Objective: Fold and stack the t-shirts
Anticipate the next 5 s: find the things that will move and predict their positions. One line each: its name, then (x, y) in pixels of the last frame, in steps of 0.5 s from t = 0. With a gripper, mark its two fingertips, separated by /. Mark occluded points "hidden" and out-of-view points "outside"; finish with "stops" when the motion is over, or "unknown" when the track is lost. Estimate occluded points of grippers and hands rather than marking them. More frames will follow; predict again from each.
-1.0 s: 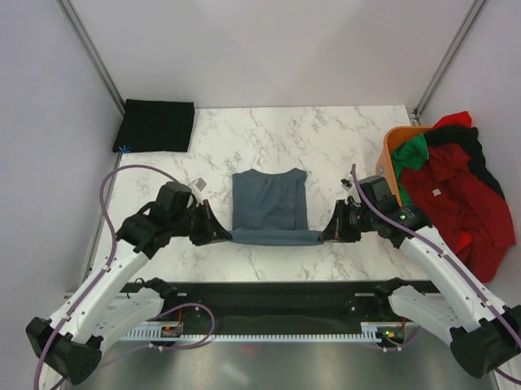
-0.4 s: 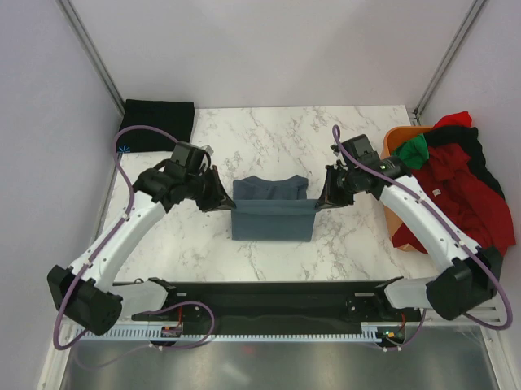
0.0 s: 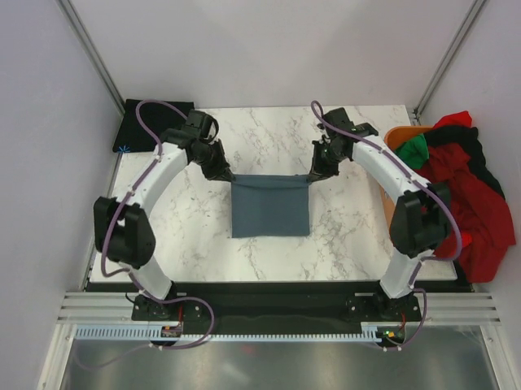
blue-grey t-shirt: (270, 206) (271, 202) (271, 202) (271, 202) (263, 197) (219, 163) (186, 132) (179, 123) (177, 119) (173, 113) (169, 109)
robot's left gripper: (233, 179)/(233, 179) (224, 171)/(242, 163) (222, 190)/(238, 184) (232, 189)/(244, 184) (240, 182)/(240, 182) (194, 140)/(194, 140) (169, 99)/(169, 99) (164, 93)/(164, 93) (162, 90)/(162, 90) (157, 82)/(157, 82) (154, 79)/(154, 79)
robot's right gripper: (310, 181)/(310, 181) (299, 160)/(322, 165) (300, 226)/(324, 229) (296, 248)/(316, 249) (289, 240)/(307, 242) (290, 241)/(308, 243) (294, 240)/(310, 243) stops

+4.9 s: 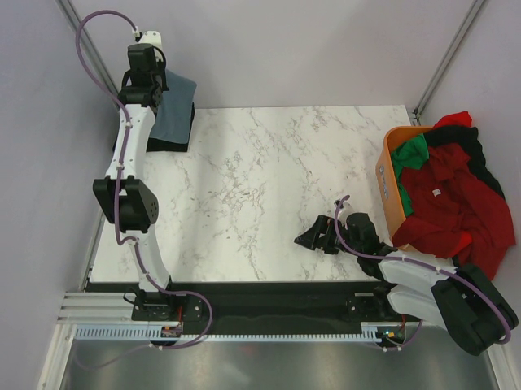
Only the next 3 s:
blue-grey t-shirt: (169, 108) (169, 114) (164, 117) (158, 124) (151, 128) stops
robot's left gripper: (154, 79)/(154, 79) (155, 80)/(155, 80) (144, 91)/(144, 91) (129, 90)/(144, 89) (110, 97)/(135, 89) (153, 116)/(179, 104) (171, 209)/(195, 200)

